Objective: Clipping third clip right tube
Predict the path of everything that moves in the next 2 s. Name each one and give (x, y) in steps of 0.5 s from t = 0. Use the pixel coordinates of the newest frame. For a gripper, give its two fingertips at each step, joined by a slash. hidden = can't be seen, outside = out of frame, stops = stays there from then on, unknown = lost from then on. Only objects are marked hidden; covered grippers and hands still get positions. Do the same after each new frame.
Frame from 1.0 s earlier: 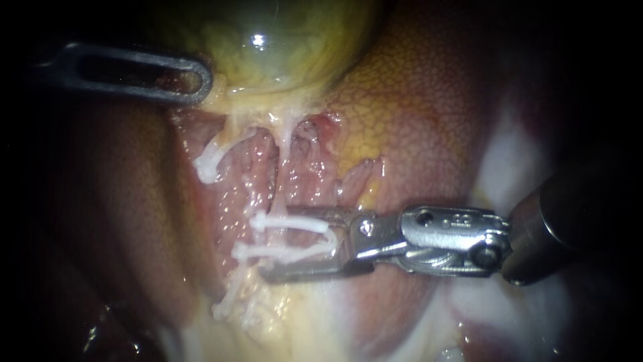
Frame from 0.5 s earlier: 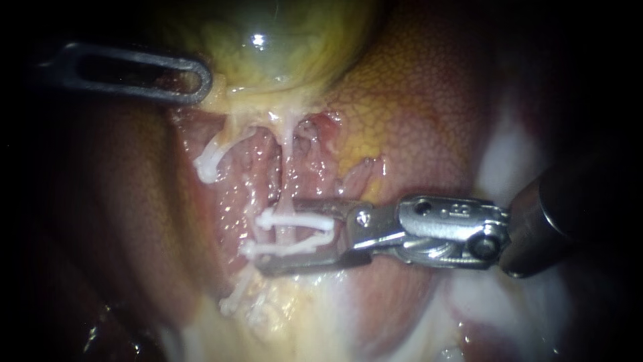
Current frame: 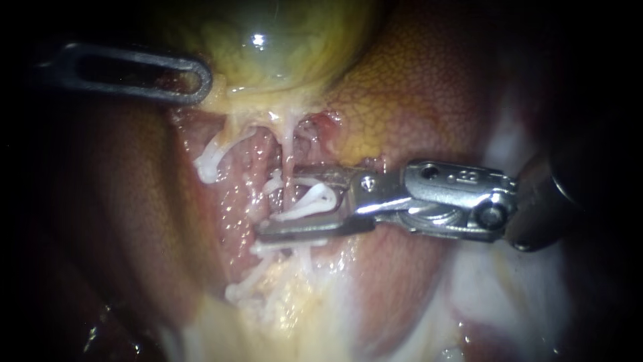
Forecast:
white plastic surgical clip: (300, 199) (299, 172) (293, 170) (285, 170) (284, 161)
right gripper (clip applier): (273, 172)/(256, 232) (272, 146)/(254, 204) (262, 147)/(247, 203) (243, 150)/(243, 202) (241, 138)/(243, 188)

